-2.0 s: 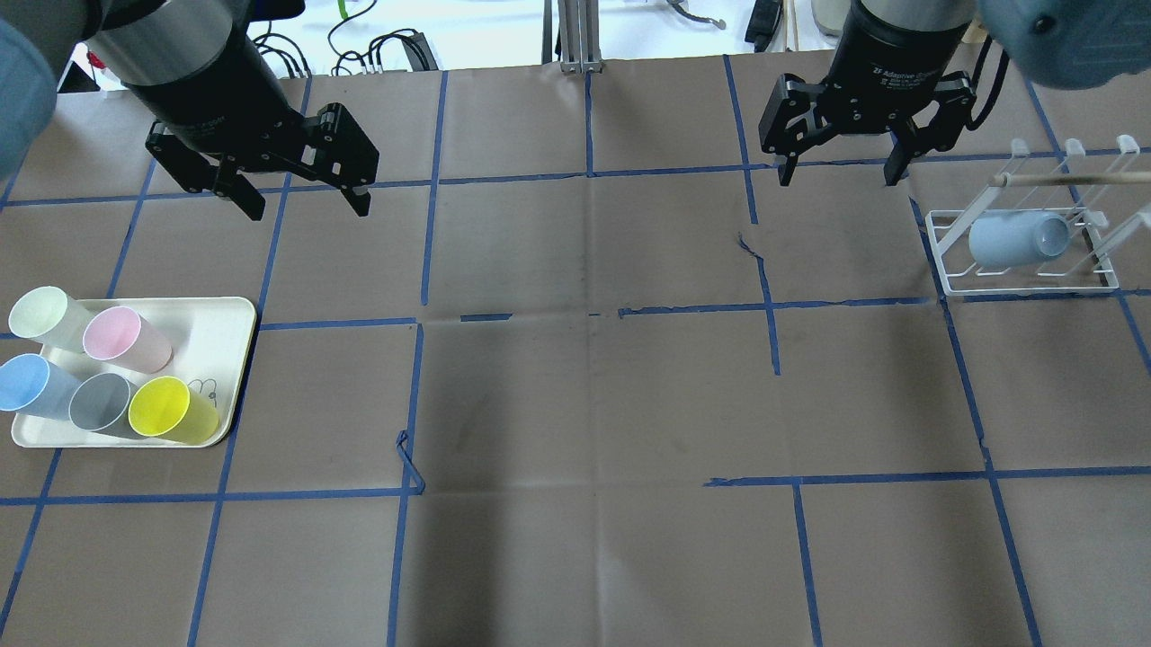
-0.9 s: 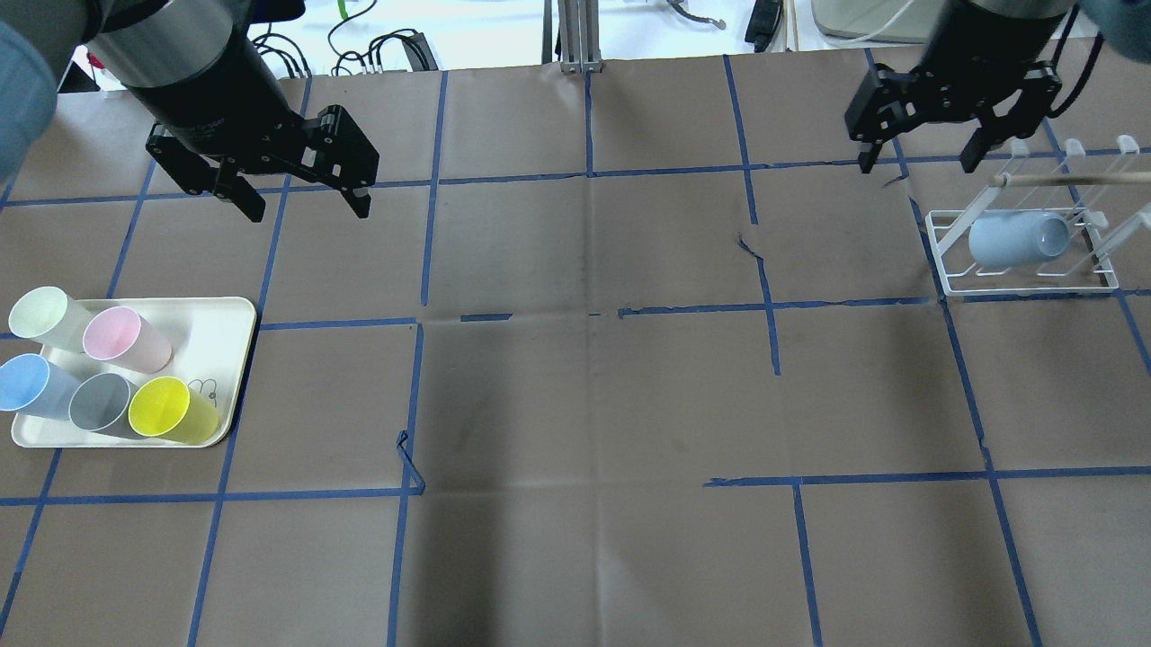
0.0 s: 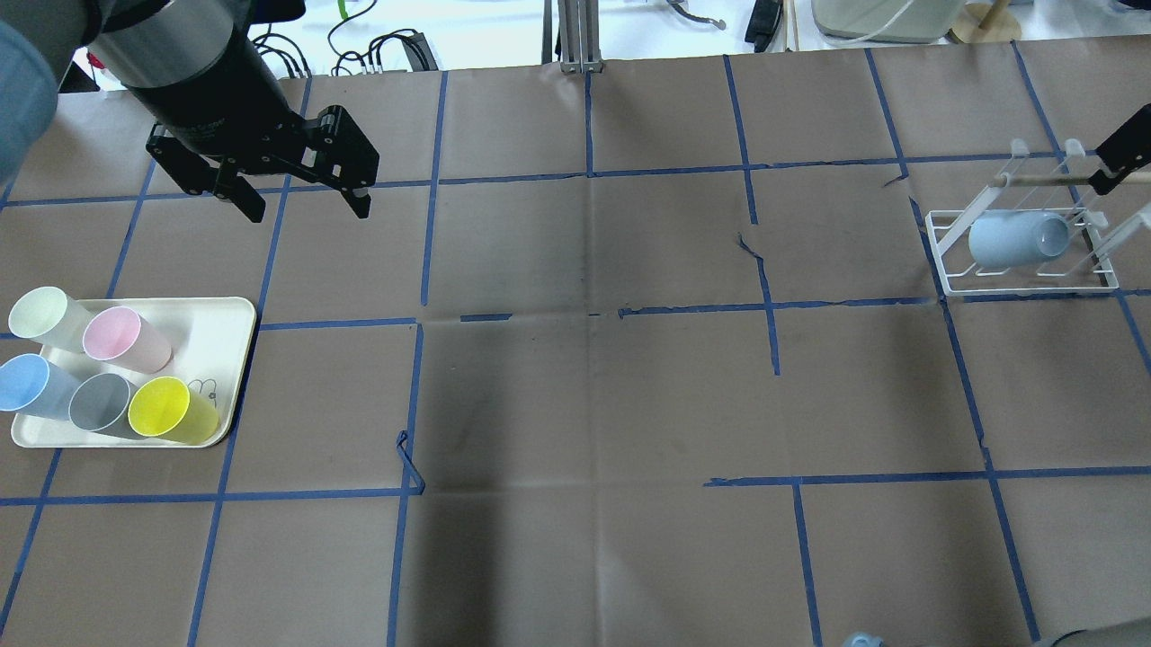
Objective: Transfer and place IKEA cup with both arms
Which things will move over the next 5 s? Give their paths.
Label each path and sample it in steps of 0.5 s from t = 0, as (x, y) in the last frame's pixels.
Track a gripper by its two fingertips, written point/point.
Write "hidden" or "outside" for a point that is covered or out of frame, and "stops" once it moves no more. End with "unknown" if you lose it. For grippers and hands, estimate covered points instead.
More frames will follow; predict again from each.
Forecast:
light blue cup: (1018, 237) (1018, 237) (1018, 237) (1018, 237) (1018, 237) (1022, 235) (1038, 225) (1062, 210) (1096, 197) (975, 209) (833, 202)
robot's left gripper: (266, 214)/(362, 209) (267, 215)/(363, 210) (267, 215)/(363, 210) (266, 214)/(362, 210) (266, 214)/(362, 210) (266, 215)/(362, 210) (267, 215)/(362, 210) (268, 215)/(363, 208) (287, 254)/(365, 220) (235, 293)/(276, 259) (267, 307)/(265, 275)
robot's right gripper: (1100, 185)/outside (1045, 230)/(1116, 215) (1011, 247)/(1079, 232) (1007, 250)/(1074, 234) (1006, 250)/(1070, 236) (1016, 246)/(1063, 236) (1027, 237)/(1076, 226) (1056, 224)/(1109, 213) (1096, 205)/outside (975, 218)/(1012, 226) (859, 183)/(863, 218)

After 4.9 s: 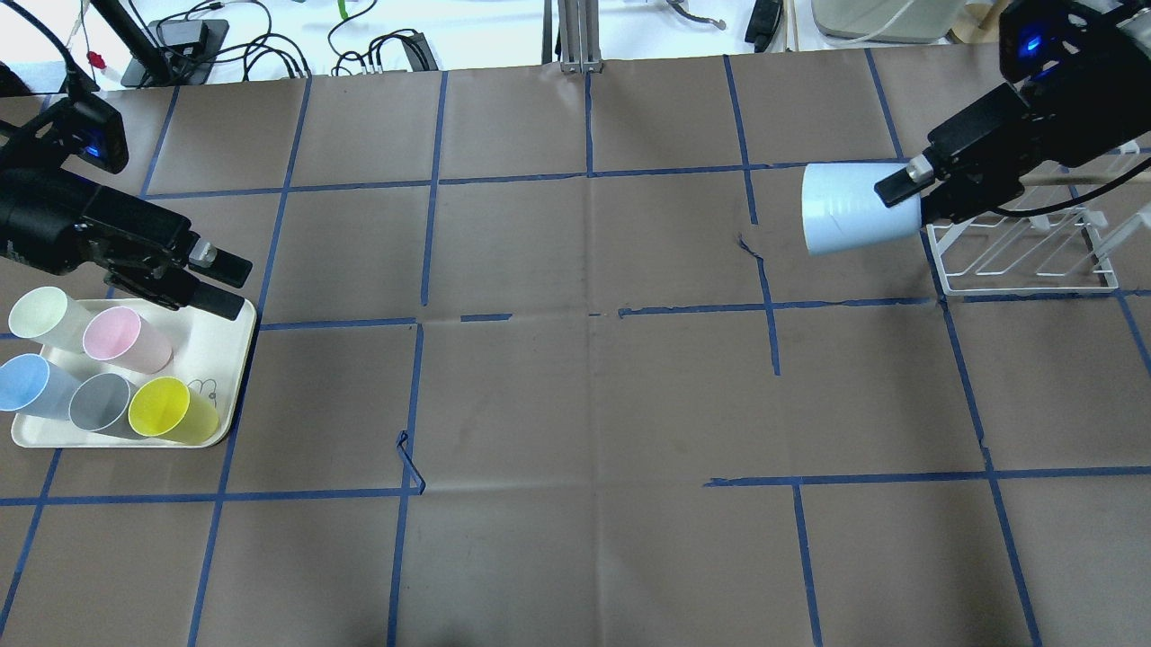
light blue cup: (860, 207) (745, 185) (652, 211) (561, 242) (524, 241) (511, 232) (508, 238) (504, 238) (491, 223) (442, 246) (378, 289)
robot's left gripper: (245, 309)/(253, 278) (323, 280)/(306, 241) (386, 241)/(373, 191) (441, 233)/(437, 176) (468, 242)/(467, 188) (479, 235)/(480, 210) (481, 226)/(481, 222) (478, 223)/(478, 221) (462, 206)/(462, 204) (457, 202)/(457, 200) (410, 289)/(411, 288)
robot's right gripper: (879, 199)/(890, 227) (776, 176)/(774, 219) (630, 210)/(636, 253) (562, 243)/(576, 283) (534, 231)/(549, 273) (527, 226)/(542, 268) (527, 218)/(542, 263) (534, 186)/(553, 254) (580, 164)/(595, 232) (648, 170)/(674, 229) (713, 186)/(780, 214)

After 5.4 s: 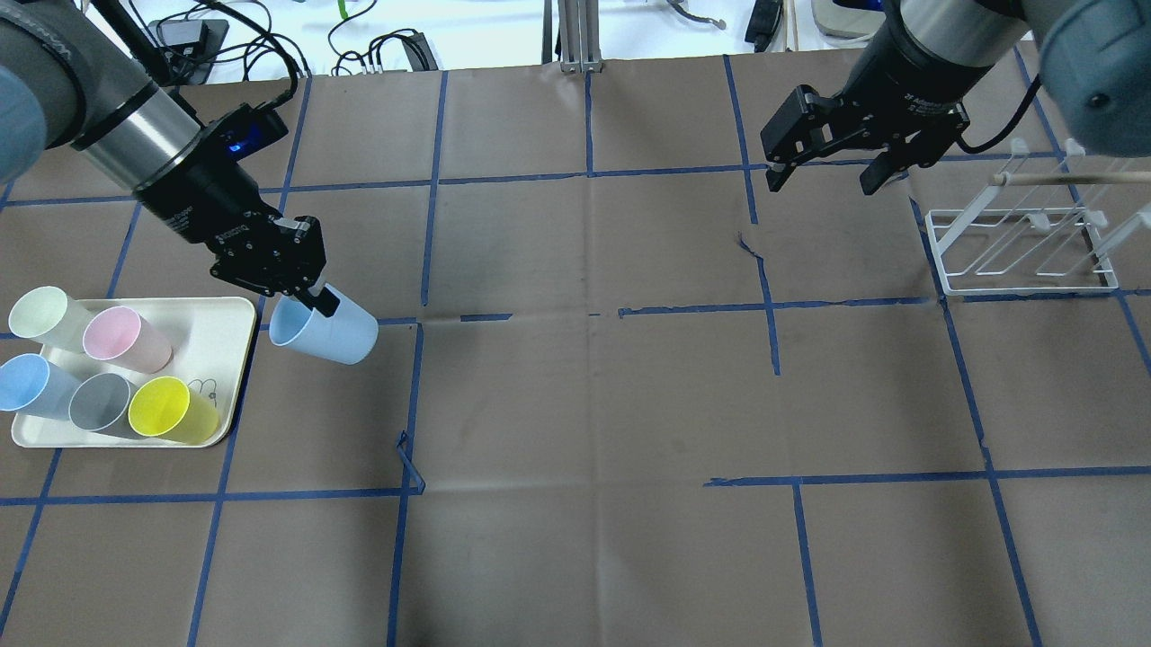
light blue cup: (324, 325) (236, 294) (192, 300) (180, 322) (182, 333) (188, 335) (194, 334) stops
robot's left gripper: (333, 309)/(335, 308) (255, 275)/(257, 275) (214, 285)/(216, 285) (200, 314)/(203, 313) (203, 322)/(205, 322) (207, 324)/(210, 323) (206, 327)/(218, 325) (180, 318)/(233, 312) (170, 277)/(246, 271) (234, 238)/(318, 235) (299, 208)/(388, 204)
robot's right gripper: (772, 183)/(857, 188) (785, 154)/(877, 153) (779, 149)/(871, 148) (778, 147)/(870, 146) (785, 145)/(878, 145) stops

